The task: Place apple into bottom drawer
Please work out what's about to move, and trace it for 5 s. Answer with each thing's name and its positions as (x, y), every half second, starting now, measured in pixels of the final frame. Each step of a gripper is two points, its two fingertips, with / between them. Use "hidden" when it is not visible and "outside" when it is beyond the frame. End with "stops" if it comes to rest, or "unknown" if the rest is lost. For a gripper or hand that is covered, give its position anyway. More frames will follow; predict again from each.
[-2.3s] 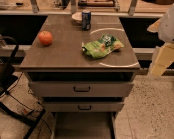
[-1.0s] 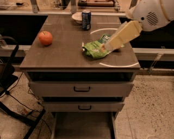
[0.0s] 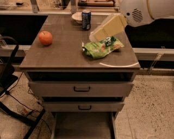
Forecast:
red apple: (45, 38) (45, 38) (45, 38) (45, 38) (45, 38) (45, 38) (45, 38) (45, 38) (44, 38) (41, 38) (40, 39)
robot gripper: (92, 39)/(115, 7) (79, 36)/(100, 6) (62, 34)/(79, 7) (45, 39)/(62, 15) (39, 42)/(56, 18) (40, 42)/(56, 20) (41, 43)/(55, 22) (39, 45)/(51, 25) (37, 45)/(47, 29) (35, 44)/(41, 33) (34, 44)/(39, 35)

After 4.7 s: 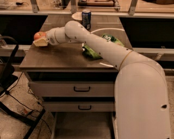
red apple: (41, 39) (40, 39) (39, 38) (49, 30) (63, 31) (78, 41) (89, 58) (95, 72) (97, 83) (100, 94) (103, 111)
robot gripper: (34, 44)/(40, 35) (34, 44)/(39, 35) (33, 43)/(38, 35) (42, 36)/(48, 25) (56, 39)/(63, 26) (70, 49)/(78, 35) (80, 67)/(89, 50) (87, 82)/(96, 65) (90, 93)/(98, 75) (93, 104)/(99, 86) (98, 121)/(102, 103)

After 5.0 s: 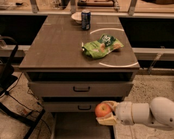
red apple: (103, 111) (106, 122) (107, 128) (106, 129) (105, 128) (102, 127) (100, 125) (101, 123) (101, 122) (101, 123) (100, 124)
robot gripper: (98, 121)/(102, 103) (101, 132)/(105, 114) (103, 137)/(106, 121) (102, 137)/(105, 122) (100, 136)/(103, 121) (98, 134)/(101, 121) (96, 132)/(99, 119) (97, 130)/(99, 118) (98, 129)/(99, 117) (98, 129)/(99, 117) (97, 130)/(98, 118)

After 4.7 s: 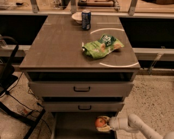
red apple: (100, 123) (100, 124) (99, 125) (98, 125) (97, 127) (95, 128) (93, 129) (91, 131) (91, 131) (90, 133) (89, 138)
robot gripper: (97, 129)/(98, 118) (97, 131)/(98, 119) (97, 131)/(97, 119) (95, 132)/(97, 120) (94, 133)/(96, 121) (93, 135)/(94, 122) (91, 136)/(92, 123) (89, 137)/(90, 125) (89, 137)/(90, 125) (90, 138)/(90, 125) (93, 138)/(91, 122)

